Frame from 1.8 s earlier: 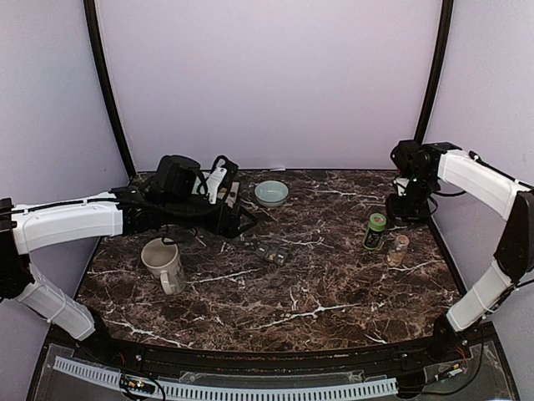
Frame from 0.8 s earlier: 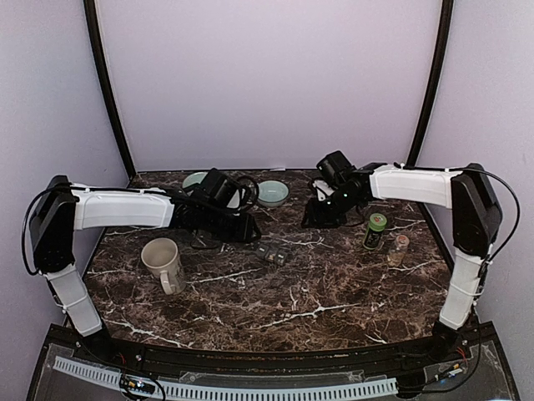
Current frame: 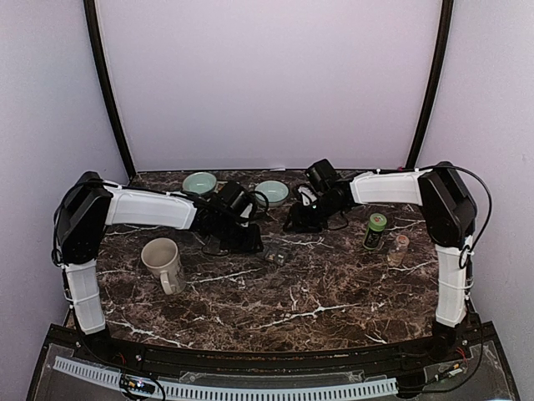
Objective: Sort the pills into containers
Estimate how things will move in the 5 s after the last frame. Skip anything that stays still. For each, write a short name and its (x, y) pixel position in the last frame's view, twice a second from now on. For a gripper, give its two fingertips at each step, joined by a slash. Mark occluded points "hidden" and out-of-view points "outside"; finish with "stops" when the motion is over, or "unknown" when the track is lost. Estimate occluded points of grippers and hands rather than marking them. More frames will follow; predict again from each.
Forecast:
robot's right gripper: (284, 229)/(296, 231) (282, 230)/(293, 232) (281, 234)/(292, 236) (279, 237)/(290, 238) (279, 238)/(290, 240) (278, 243)/(289, 245) (278, 245)/(289, 246) (279, 240)/(290, 242) (277, 248)/(289, 249) (276, 249)/(287, 250) (276, 243)/(288, 244)

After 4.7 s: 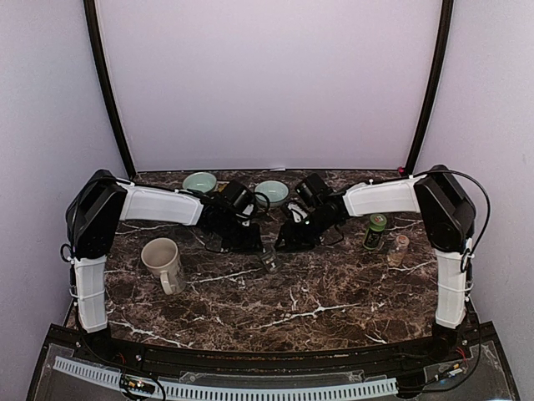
robot's right gripper: (276, 249)/(287, 250) (277, 244)/(289, 245) (279, 251)/(290, 252) (278, 251)/(290, 253) (277, 252)/(289, 253) (277, 252)/(288, 254) (276, 253)/(288, 254) (274, 257)/(286, 258) (271, 257)/(283, 259) (269, 257)/(280, 260) (268, 257)/(278, 259)

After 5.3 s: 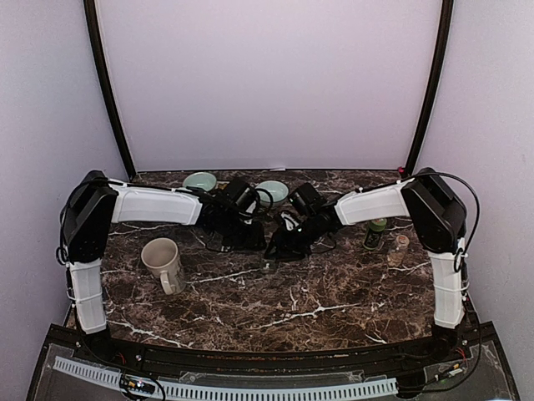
robot's left gripper: (253, 247)/(265, 247) (252, 247)/(264, 247) (250, 254)/(261, 254) (253, 254)/(263, 254) (254, 258)/(263, 257) (255, 258)/(262, 258) (256, 262)/(263, 262) (255, 263)/(262, 263) (251, 264)/(259, 264) (246, 260)/(256, 258) (248, 257)/(258, 255)

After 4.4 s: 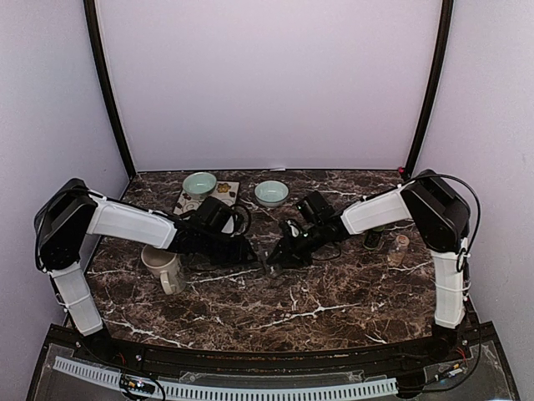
small translucent pill organizer: (269, 263) (271, 265) (275, 265) (275, 264) (275, 263) (275, 262) (273, 260) (271, 257) (270, 254) stops
robot's left gripper: (245, 260)/(256, 258) (248, 257)/(258, 255) (251, 253)/(261, 250) (256, 244)/(264, 243) (258, 242)/(264, 241) (260, 243)/(267, 243) (258, 244)/(265, 243) (253, 247)/(260, 247) (250, 249)/(257, 248) (250, 249)/(257, 249) (243, 247)/(252, 247)
robot's right gripper: (269, 263)/(274, 266) (267, 261)/(277, 268) (277, 255)/(290, 261) (299, 259)/(303, 259) (287, 279)/(287, 279) (280, 279)/(280, 279) (284, 269)/(284, 269) (287, 265)/(287, 265) (288, 262)/(288, 262) (289, 257)/(289, 257) (288, 254)/(293, 254)

